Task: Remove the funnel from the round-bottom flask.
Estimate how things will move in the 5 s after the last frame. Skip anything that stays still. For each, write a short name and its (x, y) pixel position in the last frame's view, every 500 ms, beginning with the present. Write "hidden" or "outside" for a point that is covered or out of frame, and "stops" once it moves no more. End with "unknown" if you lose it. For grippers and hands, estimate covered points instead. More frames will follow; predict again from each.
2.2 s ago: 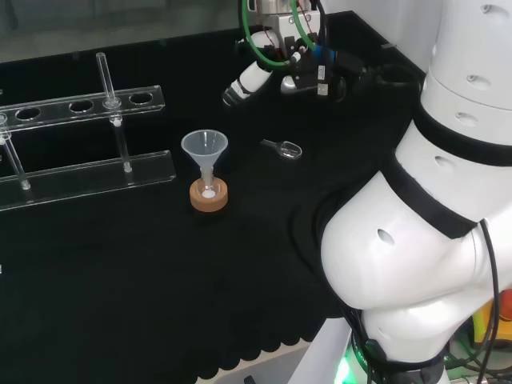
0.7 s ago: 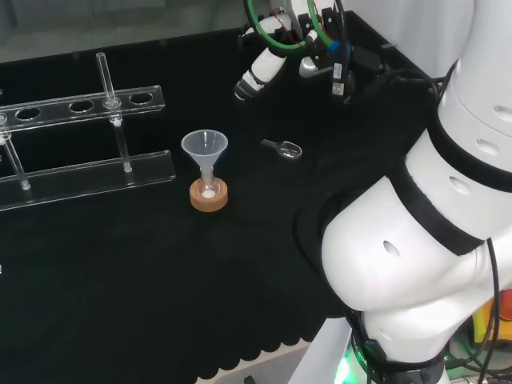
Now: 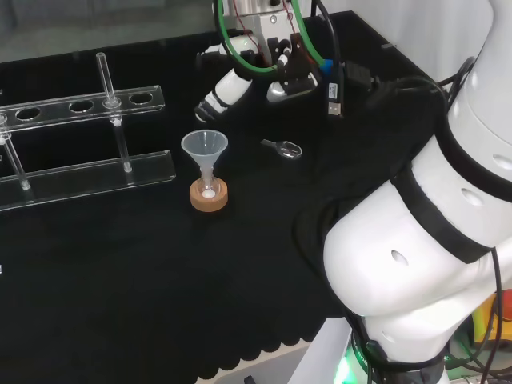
robot's hand: (199, 89) (186, 105) (176, 122) (177, 132) (179, 133) (185, 129) (191, 128) (192, 133) (191, 148) (191, 147) (188, 145)

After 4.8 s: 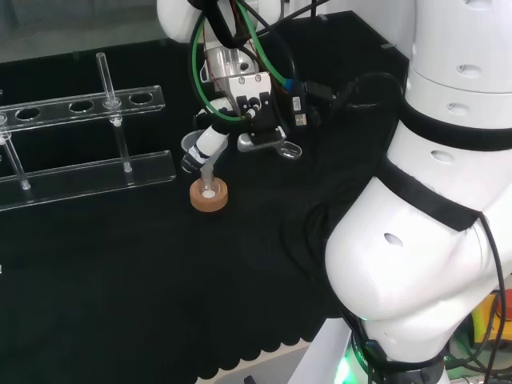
translucent plastic funnel: (206, 152) (206, 152) (206, 152) (206, 152) (206, 152) (206, 151) (207, 150) (207, 149) (208, 145) (208, 141) (210, 136)
robot's hand: (190, 147) (188, 143) (189, 144) (190, 144) (200, 150) (200, 154) (202, 155) (209, 154) (210, 154) (209, 147) (214, 141)

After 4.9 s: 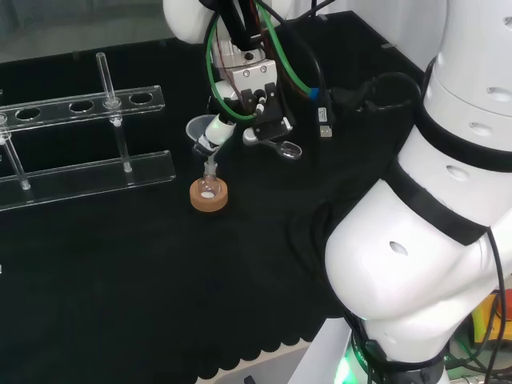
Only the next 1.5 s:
translucent plastic funnel: (209, 138) (213, 130) (214, 116) (216, 111)
robot's hand: (213, 142) (217, 135) (218, 121) (220, 116)

